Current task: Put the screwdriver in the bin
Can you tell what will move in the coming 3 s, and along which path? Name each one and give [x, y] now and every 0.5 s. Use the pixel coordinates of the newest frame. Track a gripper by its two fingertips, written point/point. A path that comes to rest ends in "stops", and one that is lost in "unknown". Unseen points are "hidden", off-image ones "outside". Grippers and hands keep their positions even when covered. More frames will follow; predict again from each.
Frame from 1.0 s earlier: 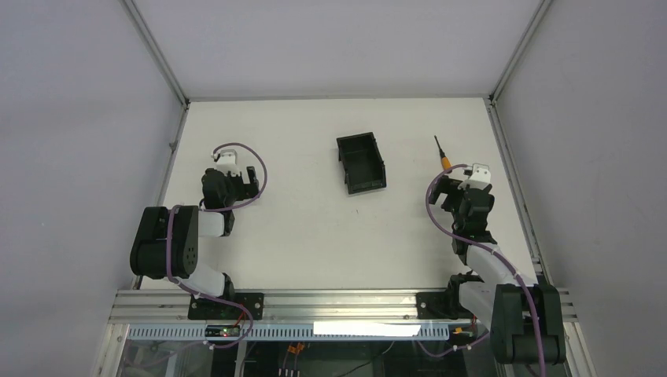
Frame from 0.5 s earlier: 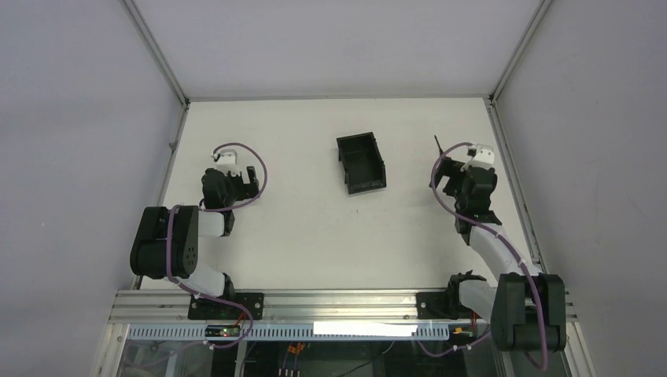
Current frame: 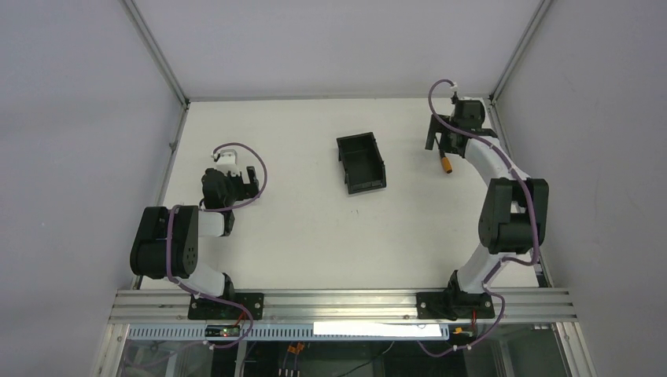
orange-handled screwdriver: [443, 156] [442, 155] [438, 151] [392, 146] [365, 156] [367, 165] [365, 168]
right gripper: [428, 149]/[447, 152] [427, 162]/[450, 164] [433, 159]/[443, 159] [394, 157]/[401, 155] [368, 166]/[375, 162] [368, 173]/[375, 168] [364, 171]/[377, 165]

